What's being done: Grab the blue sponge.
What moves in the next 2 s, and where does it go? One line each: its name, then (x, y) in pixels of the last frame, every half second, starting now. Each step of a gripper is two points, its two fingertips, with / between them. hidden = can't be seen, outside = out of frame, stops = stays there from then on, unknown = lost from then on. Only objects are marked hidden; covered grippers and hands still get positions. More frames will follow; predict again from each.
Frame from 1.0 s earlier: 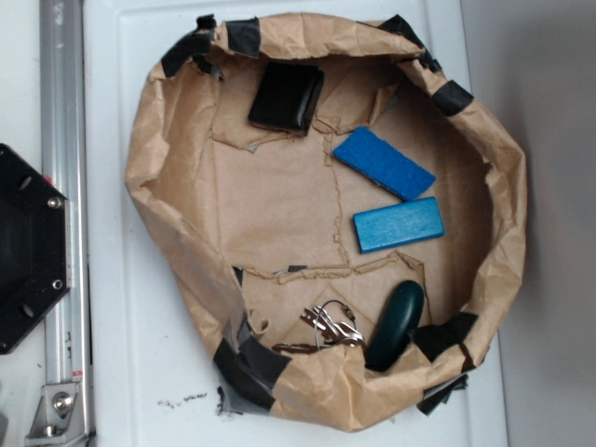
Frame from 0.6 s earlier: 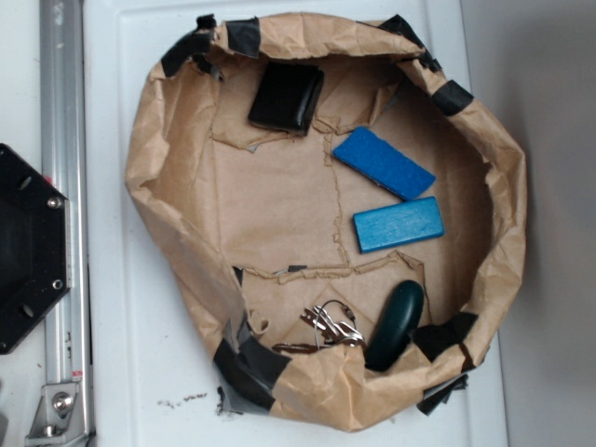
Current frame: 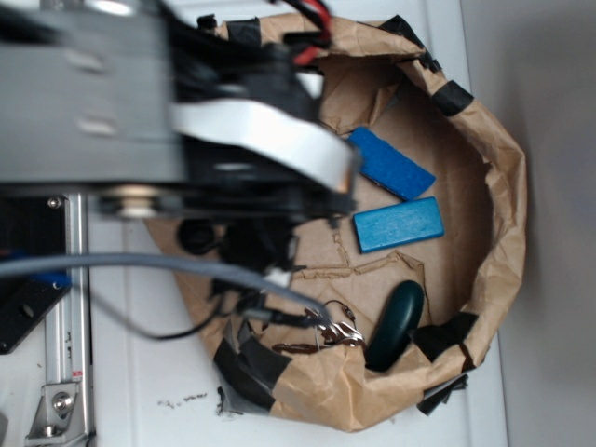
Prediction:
black robot gripper: (253, 222)/(272, 140) (325, 203)/(344, 127) (358, 184)/(389, 121) (372, 173)/(393, 137) (359, 147)/(377, 112)

